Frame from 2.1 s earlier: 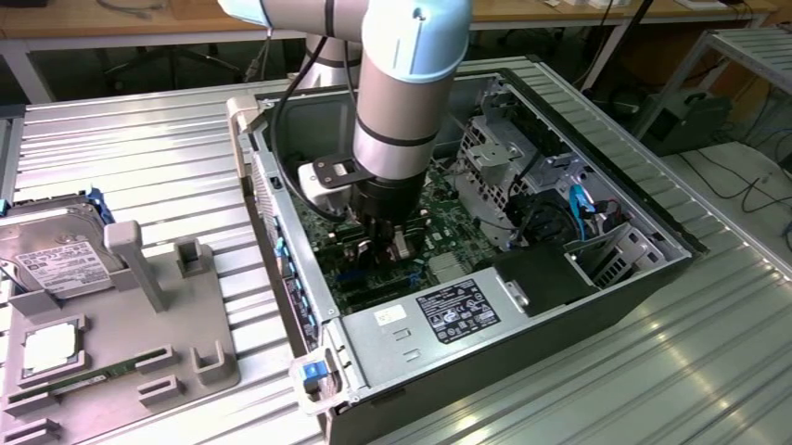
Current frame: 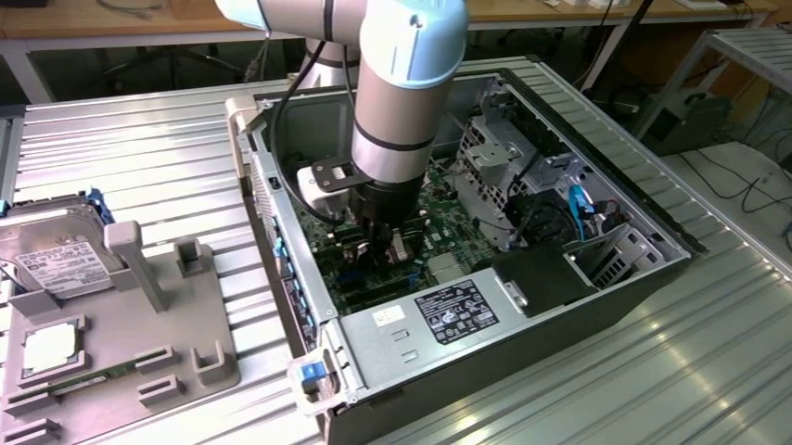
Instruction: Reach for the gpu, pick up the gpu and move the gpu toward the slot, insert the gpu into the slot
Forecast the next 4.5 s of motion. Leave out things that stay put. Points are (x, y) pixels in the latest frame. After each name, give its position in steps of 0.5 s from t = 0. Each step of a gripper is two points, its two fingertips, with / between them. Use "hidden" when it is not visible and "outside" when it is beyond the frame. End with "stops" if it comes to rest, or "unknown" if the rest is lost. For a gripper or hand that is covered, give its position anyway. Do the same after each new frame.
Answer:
gripper: (367, 258)/(372, 269) (367, 257)/(372, 268) (367, 257)/(372, 268) (367, 257)/(372, 268) (367, 257)/(372, 269) (366, 256)/(373, 271) (366, 254)/(373, 270) (367, 246)/(375, 262) (369, 237)/(377, 253) (371, 229)/(379, 245)

